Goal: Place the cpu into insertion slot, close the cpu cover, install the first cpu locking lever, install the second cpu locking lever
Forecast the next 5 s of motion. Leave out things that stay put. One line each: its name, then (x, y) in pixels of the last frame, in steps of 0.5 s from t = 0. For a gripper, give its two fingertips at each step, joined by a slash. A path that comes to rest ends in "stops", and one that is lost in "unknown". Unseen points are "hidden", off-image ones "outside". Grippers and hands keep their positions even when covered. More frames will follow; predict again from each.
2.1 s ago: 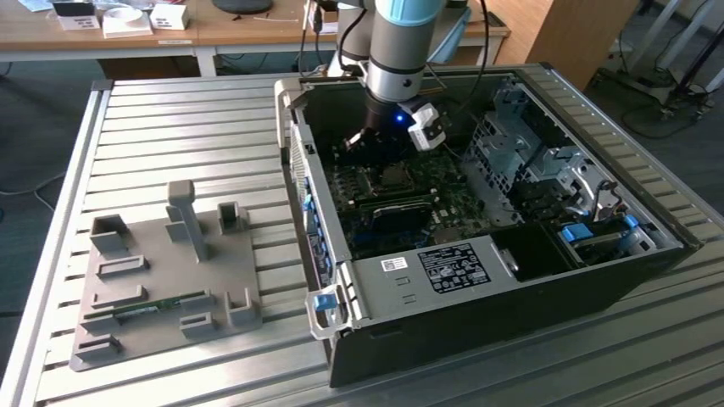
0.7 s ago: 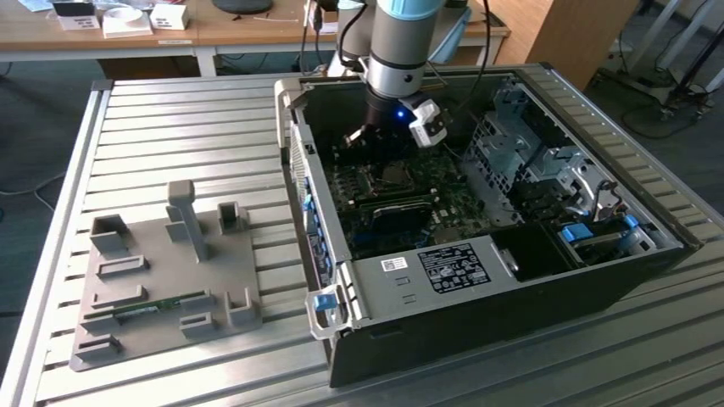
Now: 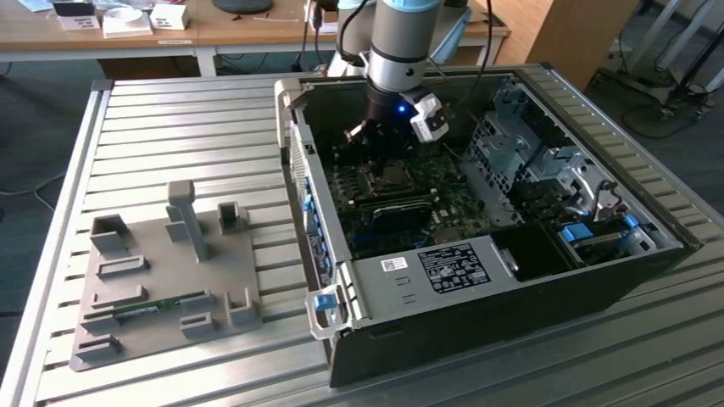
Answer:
gripper: (377, 173)/(377, 173) (378, 170)/(377, 170) (378, 170)/(377, 170) (379, 170)/(378, 170) (384, 169)/(384, 169) (390, 168)/(389, 168) stops

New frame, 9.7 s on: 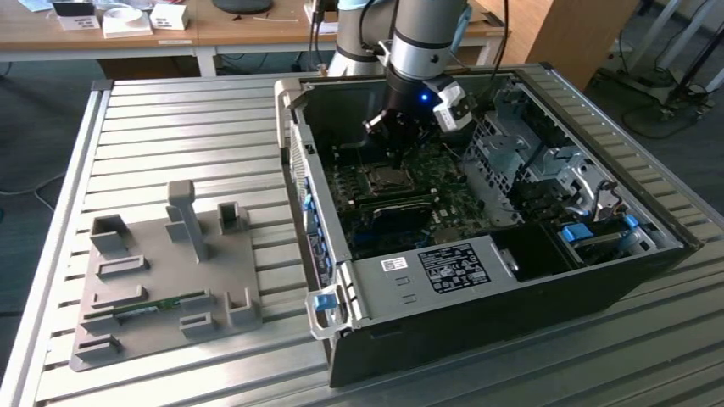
gripper: (394, 166)/(393, 166) (394, 166)/(393, 166) (394, 166)/(393, 166) (393, 166)/(393, 166) (388, 167)/(388, 167) (382, 168)/(382, 168) (379, 169)/(378, 169) stops

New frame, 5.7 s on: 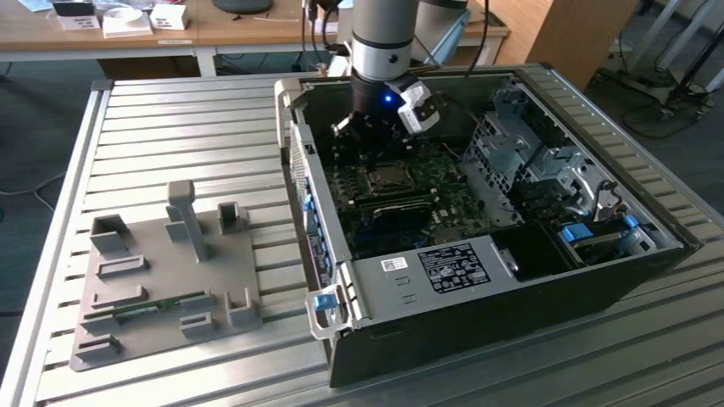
gripper: (370, 169)/(370, 169) (366, 170)/(365, 170) (362, 171)/(362, 171) (362, 171)/(362, 171) (362, 169)/(362, 169) (362, 165)/(362, 165) (361, 161)/(360, 161) (358, 160)/(358, 160) (355, 158)/(355, 158) (353, 153)/(353, 153) (353, 152)/(353, 153)

